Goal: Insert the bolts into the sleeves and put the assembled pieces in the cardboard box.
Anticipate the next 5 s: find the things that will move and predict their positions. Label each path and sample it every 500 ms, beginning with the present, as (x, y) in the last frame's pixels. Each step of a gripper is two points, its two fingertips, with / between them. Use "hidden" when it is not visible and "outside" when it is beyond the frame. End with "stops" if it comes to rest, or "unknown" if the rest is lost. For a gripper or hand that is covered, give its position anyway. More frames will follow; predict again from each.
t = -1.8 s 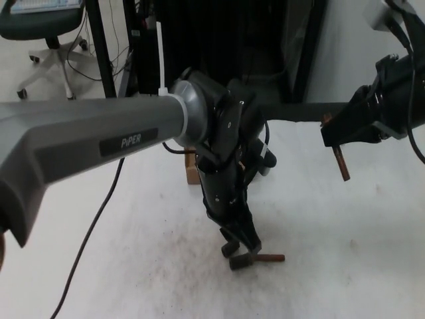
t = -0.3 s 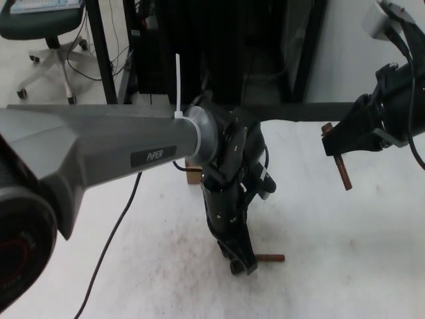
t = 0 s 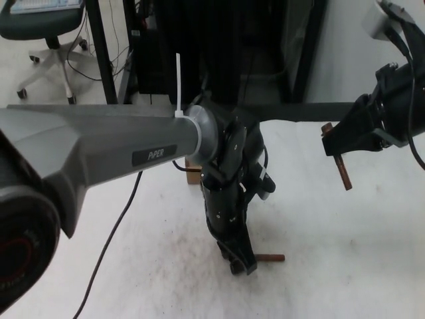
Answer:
rusty bolt: (337, 156) (335, 151) (336, 25) (293, 5) (220, 2) (195, 11) (184, 4) (181, 8) (179, 11) stops
black sleeve: (230, 249) (256, 193) hidden (203, 80) (198, 95) (191, 62) (187, 53) (190, 59) (192, 64) (191, 62) (186, 50)
left gripper: (227, 256)/(252, 270) (247, 197)/(272, 205) outside (198, 75)/(209, 90) (191, 92)/(205, 108) (182, 61)/(200, 83) (177, 53)/(196, 72) (180, 58)/(198, 79) (182, 62)/(200, 84) (181, 61)/(199, 83) (176, 48)/(196, 69)
right gripper: (324, 138)/(327, 150) (323, 132)/(326, 144) (330, 5)/(331, 16) outside outside outside outside outside outside outside outside

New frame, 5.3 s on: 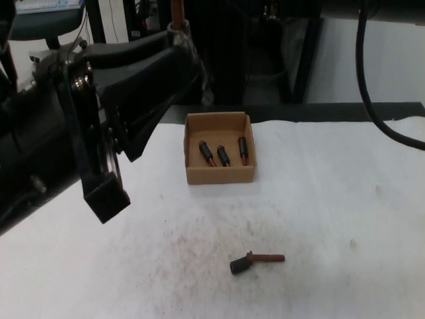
rusty bolt: (177, 10) (176, 16) (175, 22) (176, 28) (180, 37) (182, 68) (176, 116) (208, 105) (219, 117) (217, 143) (217, 152)
black sleeve: (181, 37) (180, 36) (179, 35) (179, 34) (180, 29) (179, 48) (176, 103) (209, 97) (220, 112) (217, 137) (216, 147)
assembled bolt and sleeve: (208, 154) (208, 154) (208, 154) (208, 154) (208, 154) (208, 154) (208, 154) (208, 154) (208, 154) (205, 154) (199, 156)
left gripper: (172, 36)/(193, 56) (171, 35)/(191, 55) (170, 34)/(190, 54) (169, 31)/(190, 51) (169, 20)/(193, 40) (168, 41)/(191, 62) (170, 97)/(183, 110) (205, 90)/(211, 103) (222, 105)/(219, 116) (228, 113)/(217, 130) (219, 67)/(206, 90)
right gripper: outside outside outside (170, 0)/(176, 4) (172, 0)/(178, 5) (183, 0)/(187, 5) outside (315, 70)/(307, 110) (328, 83)/(322, 117) (336, 93)/(332, 124) (329, 105)/(325, 128)

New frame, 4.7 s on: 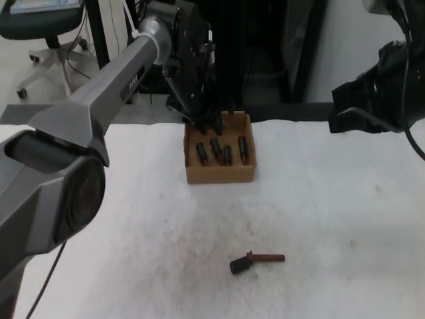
left gripper: (231, 111)/(218, 132) (211, 38)/(198, 63) (152, 149)/(149, 166) (83, 306)/(93, 312) (69, 292)/(73, 306) (66, 290)/(69, 304) stops
right gripper: (335, 94)/(331, 125) (325, 112)/(321, 130) (297, 163)/(306, 179) (265, 222)/(289, 239) (260, 243)/(286, 266) (262, 255)/(285, 278) (261, 261)/(284, 284) (259, 266)/(283, 289) (262, 270)/(284, 294) (264, 272)/(284, 299) (258, 271)/(275, 301)

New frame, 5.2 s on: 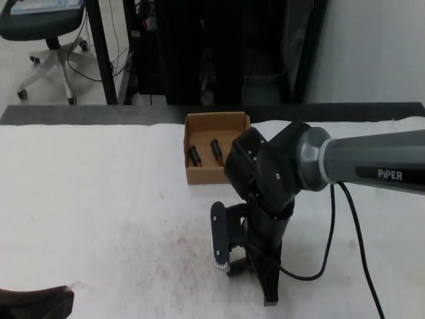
rusty bolt: (263, 266) (313, 184) (363, 102) (405, 37) (413, 37) (420, 38) (421, 39) (422, 41) stops
left gripper: (66, 290)/(69, 304) (136, 260)/(133, 276) (205, 230)/(197, 247) (259, 212)/(249, 229) (247, 236)/(256, 257) (237, 256)/(260, 279) (234, 259)/(257, 280) (231, 261)/(254, 280) (230, 262)/(253, 280) (230, 270)/(254, 287) (231, 272)/(254, 288)
right gripper: (255, 270)/(271, 302) (305, 178)/(315, 203) (356, 86)/(360, 103) (398, 12)/(397, 24) (406, 12)/(406, 25) (413, 12)/(413, 26) (414, 13)/(414, 27) (415, 14)/(414, 28) stops

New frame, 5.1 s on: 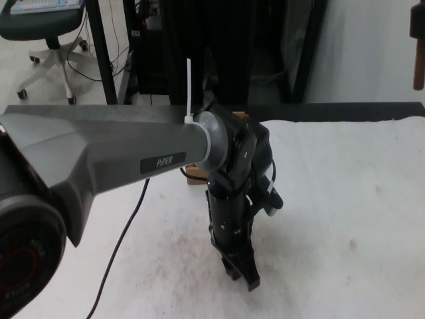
rusty bolt: (421, 44) hidden hidden hidden hidden hidden hidden (217, 49) (216, 68) (212, 95) (211, 90)
black sleeve: (238, 271) (249, 251) (261, 231) (247, 188) (215, 130) (209, 130) (209, 144) (209, 155) (208, 154) (210, 161) (209, 154)
left gripper: (231, 272)/(254, 288) (242, 251)/(267, 265) (253, 230)/(279, 242) (239, 187)/(263, 200) (209, 129)/(227, 146) (202, 128)/(221, 148) (202, 141)/(222, 164) (202, 151)/(223, 177) (201, 150)/(222, 175) (202, 156)/(224, 181) (201, 149)/(222, 173)
right gripper: (414, 18)/(413, 32) outside outside outside outside outside outside (211, 8)/(207, 24) (211, 29)/(203, 50) (209, 58)/(199, 84) (207, 53)/(197, 78)

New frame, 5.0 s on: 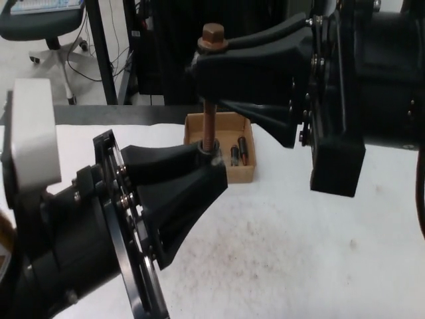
rusty bolt: hidden hidden hidden hidden (217, 152) (217, 152) (217, 152) (217, 152) (217, 152) (212, 153) (205, 153)
black sleeve: hidden hidden hidden hidden (216, 147) (216, 147) (216, 147) (216, 147) (216, 147) (210, 148) (203, 149)
rusty bolt: (211, 90) (211, 105) (209, 148) (209, 178) (208, 206) (196, 185) (204, 134) (219, 125) (216, 128) (219, 137) (224, 149)
black sleeve: (209, 154) (210, 138) (209, 132) (210, 163) (210, 193) (198, 175) (206, 125) (221, 120) (219, 122) (221, 132) (225, 144)
left gripper: (201, 149)/(222, 173) (202, 134)/(224, 158) (199, 128)/(222, 150) (201, 156)/(222, 178) (202, 185)/(220, 207) (195, 167)/(206, 185) (209, 117)/(207, 131) (224, 114)/(219, 126) (231, 113)/(216, 129) (229, 105)/(212, 121) (226, 96)/(207, 110)
right gripper: (207, 53)/(197, 78) (206, 69)/(197, 95) (205, 90)/(193, 135) (207, 95)/(194, 138) (207, 95)/(196, 128) (221, 84)/(214, 108) (279, 103)/(275, 121) (351, 145)/(348, 160) (365, 154)/(362, 169) (368, 153)/(365, 167) (371, 150)/(369, 164)

